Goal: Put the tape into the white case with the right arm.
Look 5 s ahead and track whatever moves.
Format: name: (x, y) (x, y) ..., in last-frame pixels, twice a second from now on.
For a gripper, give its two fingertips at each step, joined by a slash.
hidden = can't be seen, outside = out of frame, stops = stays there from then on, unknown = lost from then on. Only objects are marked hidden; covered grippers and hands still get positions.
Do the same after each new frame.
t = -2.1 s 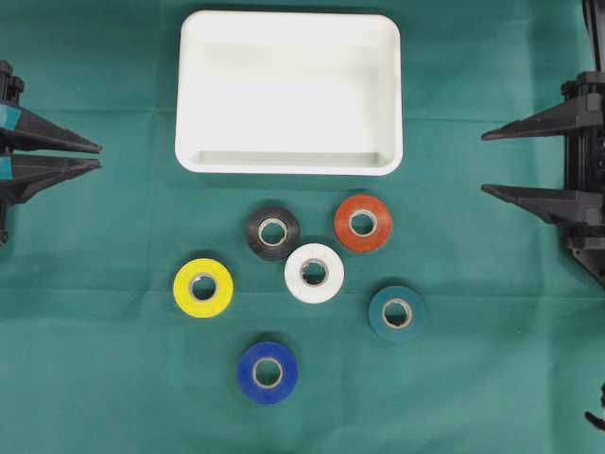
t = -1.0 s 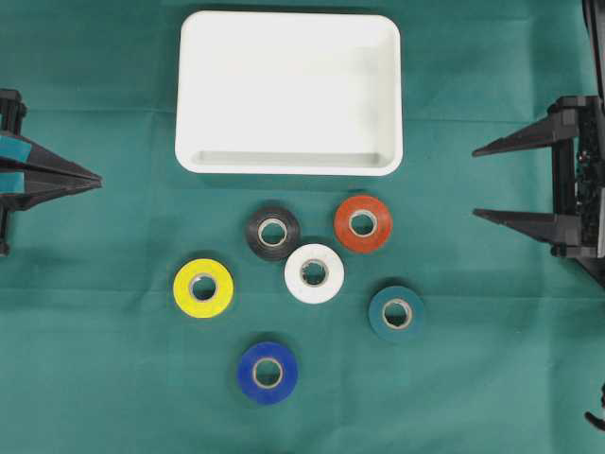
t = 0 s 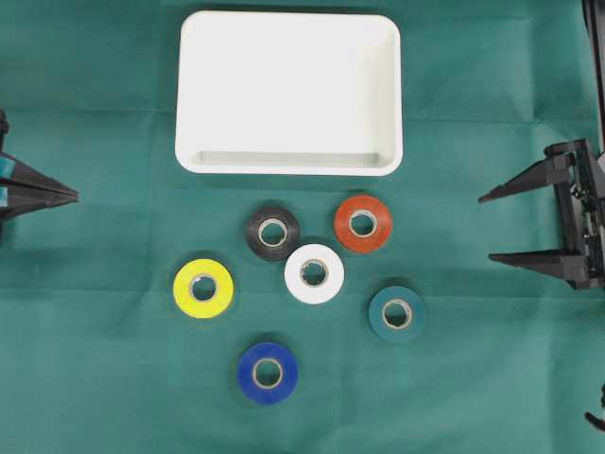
blue tape roll: (268, 373) (268, 373) (268, 373) (268, 373) (268, 373) (268, 373) (268, 373) (268, 373) (268, 372) (265, 371) (261, 359)
robot's right gripper: (502, 264)/(489, 199) (509, 279)/(492, 218) (510, 286)/(491, 226) (467, 303)/(447, 244) (376, 340)/(354, 281) (298, 379)/(275, 321) (270, 380)/(249, 324) (273, 377)/(257, 322) (268, 359)/(261, 338) (266, 352)/(263, 345) (261, 351)/(258, 343)

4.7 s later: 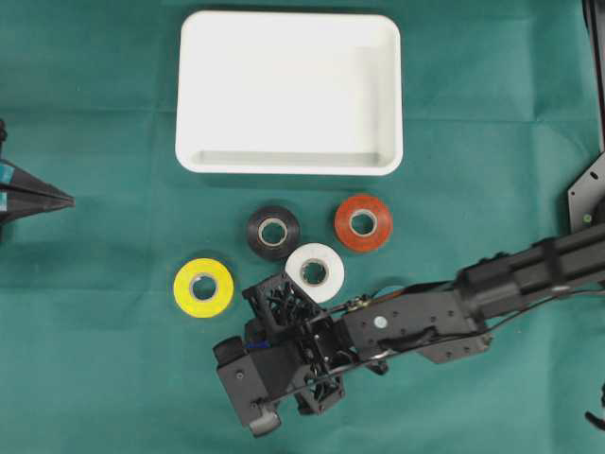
blue tape roll: (264, 371) (258, 347) (243, 218) (249, 126) (280, 120) (284, 125) (287, 128) stops
robot's right gripper: (261, 353)/(259, 346) (259, 321)/(258, 314) (250, 193)/(250, 186) (259, 103)/(261, 96) (292, 101)/(294, 95) (298, 106)/(300, 100) (296, 118)/(304, 89) (322, 128)/(331, 96) (388, 145)/(396, 112) (450, 165)/(459, 134) (461, 191)/(466, 158)

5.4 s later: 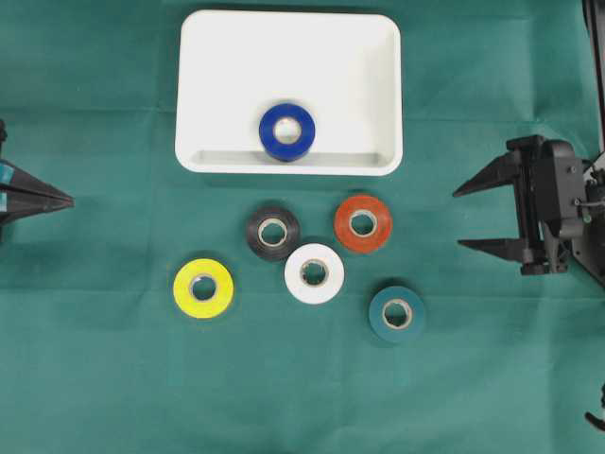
yellow tape roll: (203, 288) (203, 288) (203, 288) (203, 288) (203, 288) (203, 288) (203, 287) (203, 286) (200, 281) (189, 252) (194, 157)
robot's right gripper: (468, 236)/(466, 203) (449, 238)/(448, 205) (356, 253)/(354, 219) (262, 273)/(260, 239) (196, 277)/(195, 243) (208, 277)/(207, 244) (204, 279)/(204, 247) (203, 267)/(202, 260) (202, 262)/(202, 255) (199, 242)/(200, 235) (207, 124)/(209, 117)

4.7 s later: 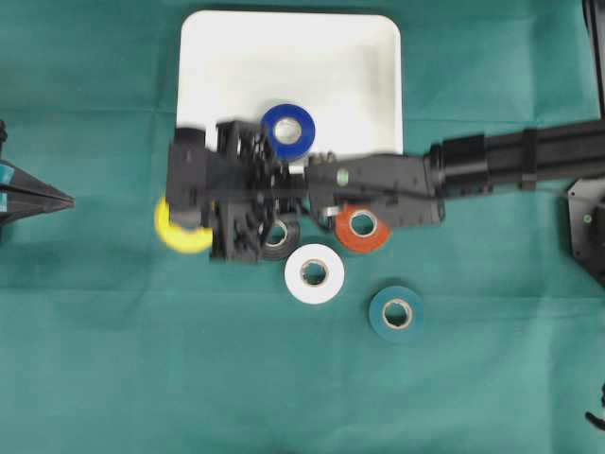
yellow tape roll: (185, 222) (202, 105) (224, 94) (232, 81) (236, 84) stops
robot's right gripper: (198, 192)/(199, 185) (217, 82)/(220, 76) (237, 71)/(240, 64) (246, 58)/(249, 52) (244, 67)/(254, 45) (272, 82)/(288, 45) (367, 113)/(383, 76) (441, 151)/(453, 113) (476, 171)/(486, 134) (475, 226)/(475, 187) (475, 237)/(473, 198)

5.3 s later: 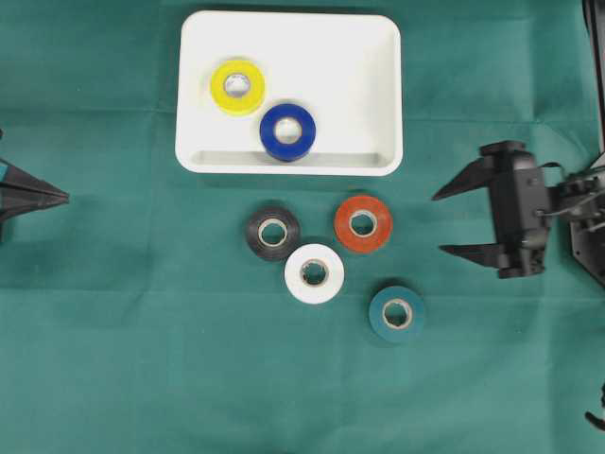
red tape roll: (362, 223) (362, 223) (362, 223) (361, 223) (361, 222) (358, 219) (355, 214) (355, 161) (356, 78) (360, 61) (347, 74)
robot's right gripper: (448, 242)/(445, 204) (387, 253)/(382, 215) (384, 250)/(381, 213) (377, 255)/(372, 219) (378, 244)/(377, 236) (372, 243)/(371, 236) (369, 238)/(368, 231) (367, 194)/(367, 186) (361, 99)/(363, 92) (362, 83)/(366, 74) (357, 94)/(371, 62)

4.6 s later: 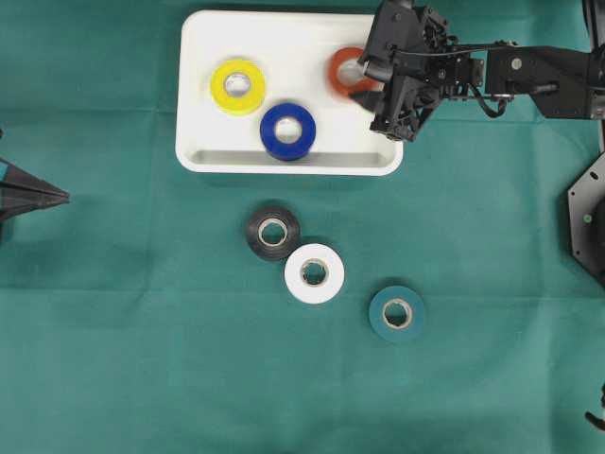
red tape roll: (354, 73) (345, 74) stops
robot's right gripper: (359, 89)/(368, 67) (359, 96)/(373, 64) (427, 122)/(441, 88) (464, 144)/(476, 110) (461, 196)/(465, 160) (472, 263)/(464, 225) (459, 283)/(448, 245) (403, 309)/(391, 273) (400, 305)/(389, 269) (392, 297)/(388, 282) (391, 294)/(389, 287)

